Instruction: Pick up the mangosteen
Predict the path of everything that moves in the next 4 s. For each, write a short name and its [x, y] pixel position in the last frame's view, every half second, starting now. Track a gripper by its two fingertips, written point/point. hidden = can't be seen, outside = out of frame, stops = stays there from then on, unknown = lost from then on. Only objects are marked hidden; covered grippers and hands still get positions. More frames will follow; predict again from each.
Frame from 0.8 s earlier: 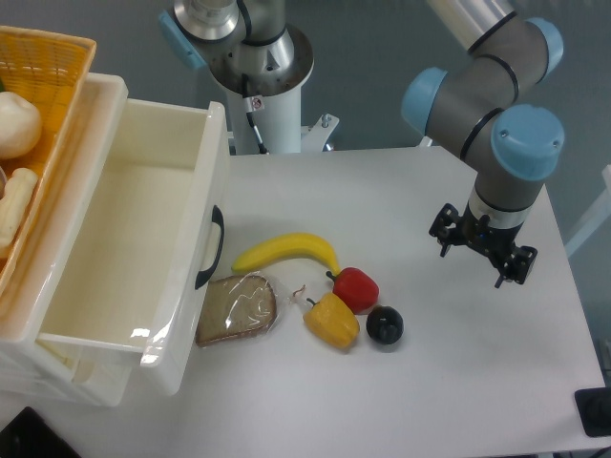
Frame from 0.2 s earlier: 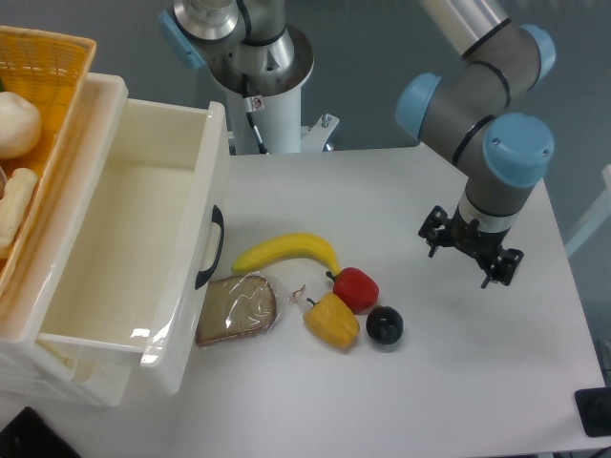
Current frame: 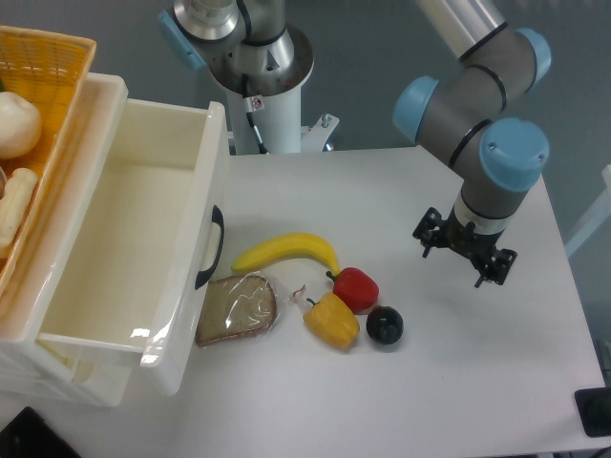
dark round mangosteen: [385, 325] [385, 325] [385, 325] [385, 325] [385, 325] [386, 326] [392, 327] [413, 322] [453, 304]
gripper: [475, 280]/[428, 252] [443, 303]/[394, 280] [421, 320]/[374, 296] [413, 328]/[366, 305] [414, 336]/[368, 313] [408, 342]/[363, 318] [403, 342]/[374, 326] [417, 335]/[403, 328] [459, 313]/[447, 306]

